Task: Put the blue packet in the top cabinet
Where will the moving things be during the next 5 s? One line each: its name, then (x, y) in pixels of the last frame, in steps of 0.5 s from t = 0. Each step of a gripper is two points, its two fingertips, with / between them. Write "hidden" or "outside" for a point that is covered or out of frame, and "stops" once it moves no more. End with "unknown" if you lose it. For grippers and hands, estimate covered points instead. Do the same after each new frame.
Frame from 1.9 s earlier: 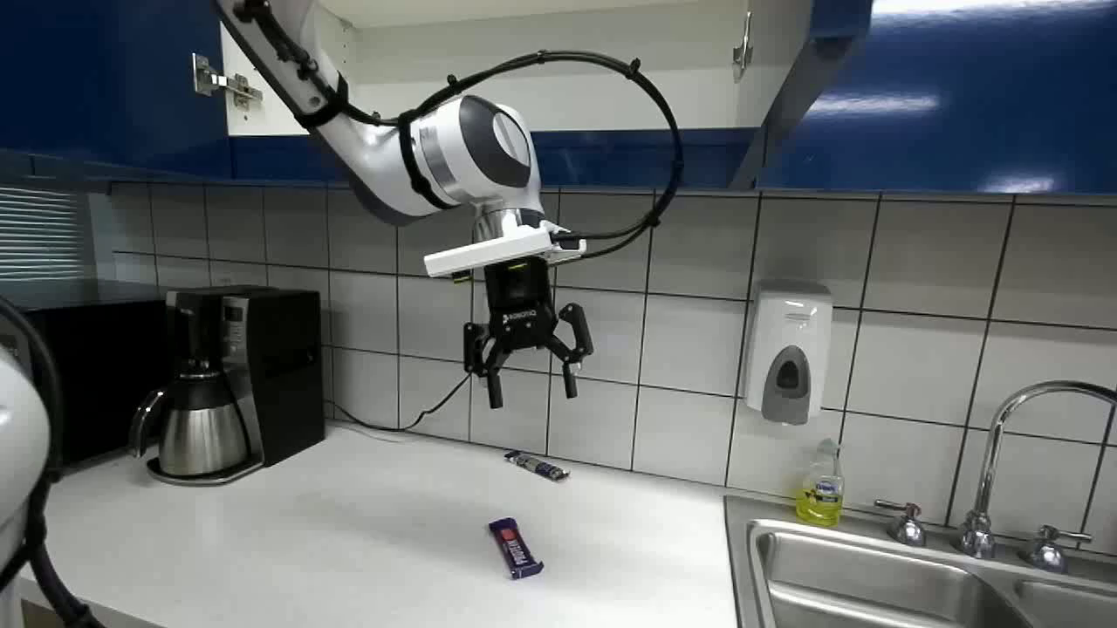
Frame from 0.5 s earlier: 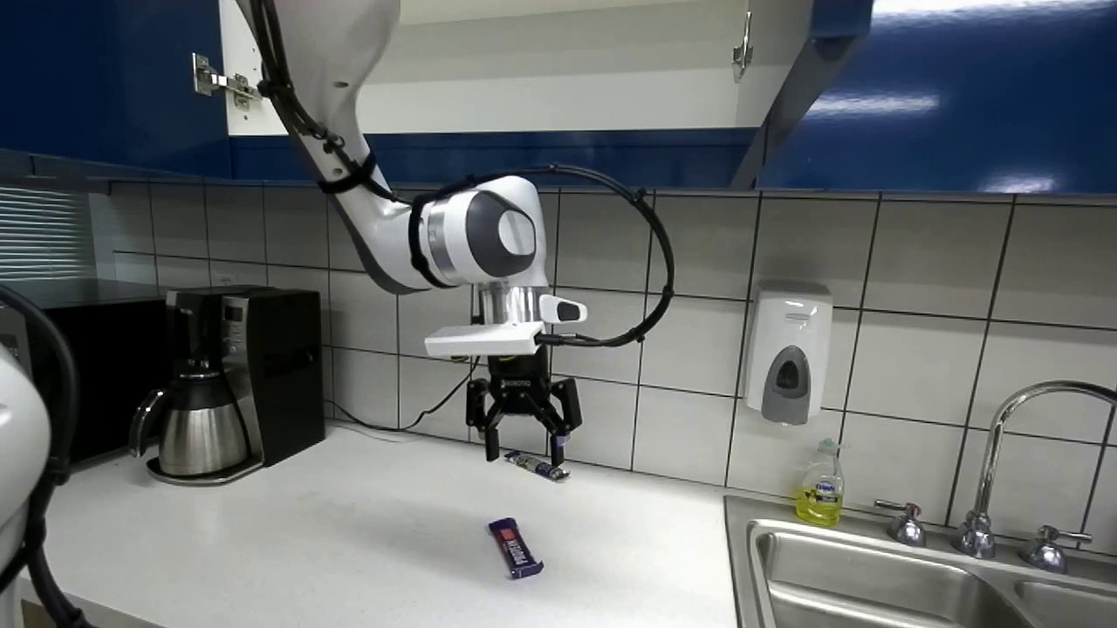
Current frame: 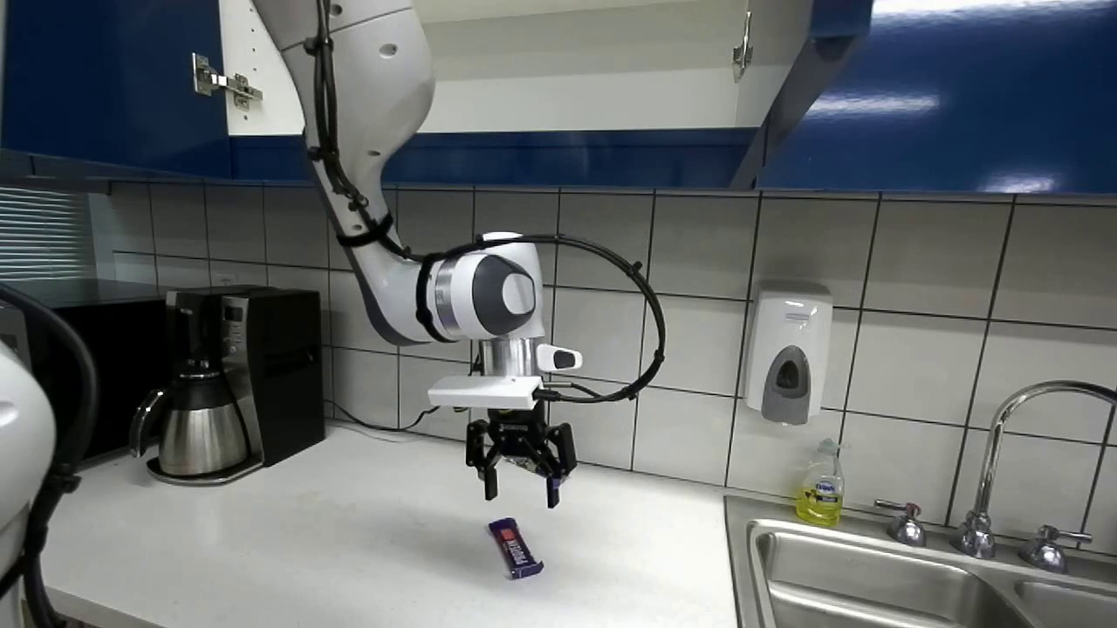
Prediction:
gripper: (553, 504)/(494, 499) (560, 522)/(505, 519) (556, 532)/(501, 533) (558, 532)/(503, 543) (546, 531)/(494, 544) (539, 529)/(488, 543) (536, 534)/(484, 546) (533, 540)/(481, 553) (533, 543)/(482, 556) (522, 555)/(495, 562) (520, 555)/(499, 561)

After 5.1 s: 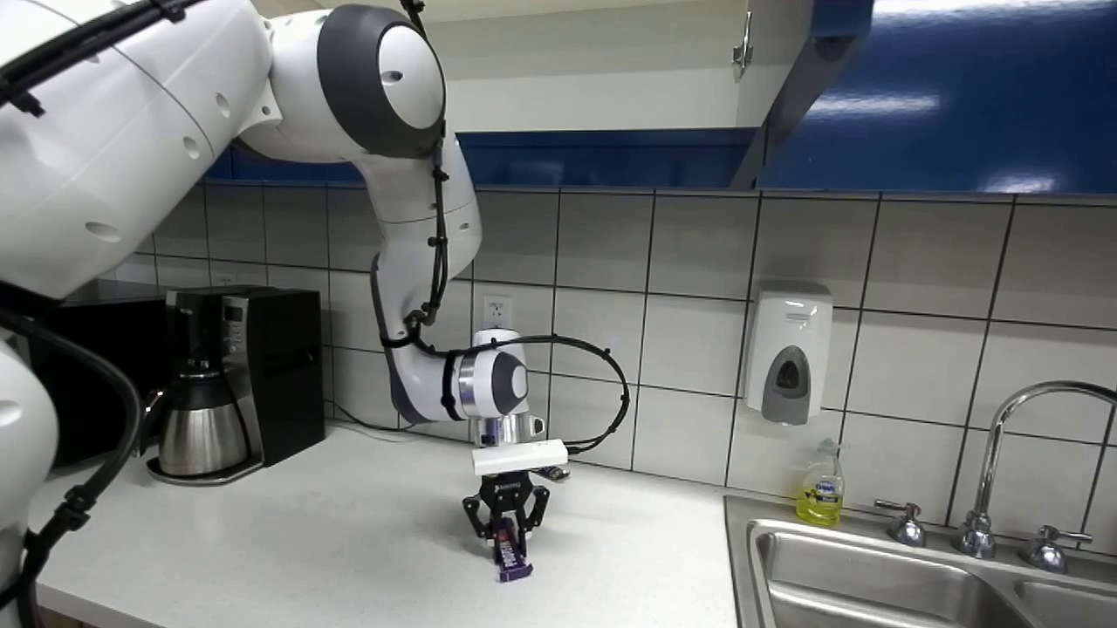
blue-purple protein bar packet: (510, 549) (514, 527) (499, 502) (463, 491) (431, 475) (418, 411) (421, 281) (428, 179) (436, 93) (443, 60) (463, 95)
gripper: (521, 555)/(499, 561) (528, 533)/(506, 538) (515, 510)/(491, 514) (479, 499)/(453, 500) (449, 486)/(421, 488) (436, 423)/(407, 426) (437, 287)/(408, 294) (449, 169)/(422, 179) (455, 95)/(429, 105) (462, 65)/(436, 75) (479, 100)/(456, 108)

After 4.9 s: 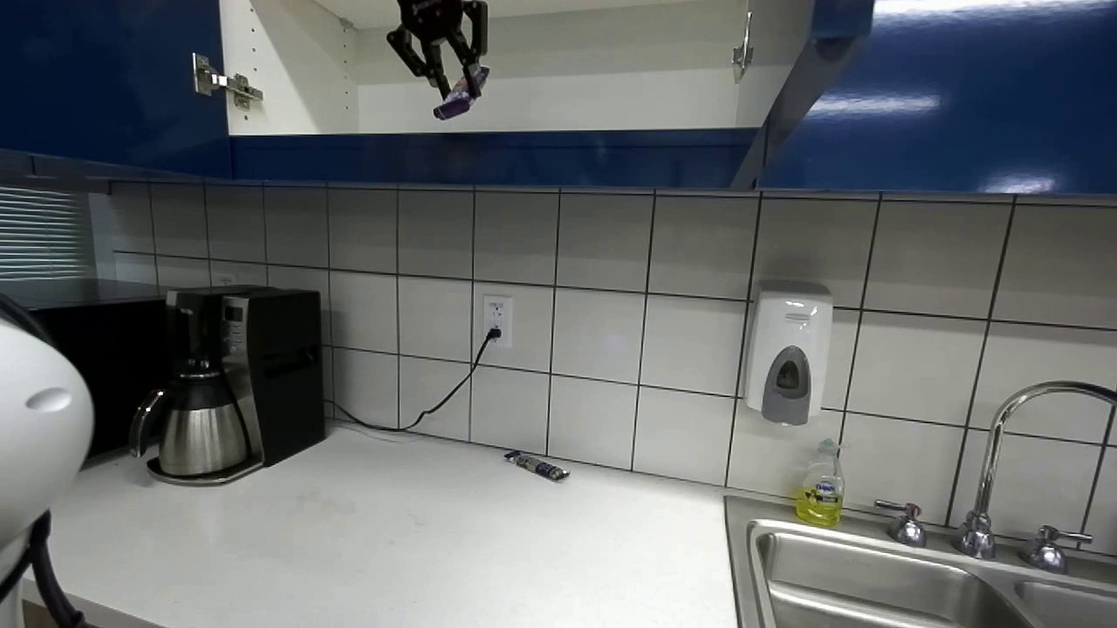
blue-purple protein bar packet: (463, 94) (469, 97) (475, 98) (481, 109) (480, 126) stops
gripper: (478, 97)/(454, 105) (484, 102)/(461, 109) (489, 102)/(468, 109) (494, 113)/(473, 119) (504, 116)/(472, 126) (514, 103)/(464, 118) (508, 78)/(457, 95) (490, 52)/(435, 72) (467, 74)/(408, 96) (446, 163)/(382, 182) (424, 251)/(354, 268)

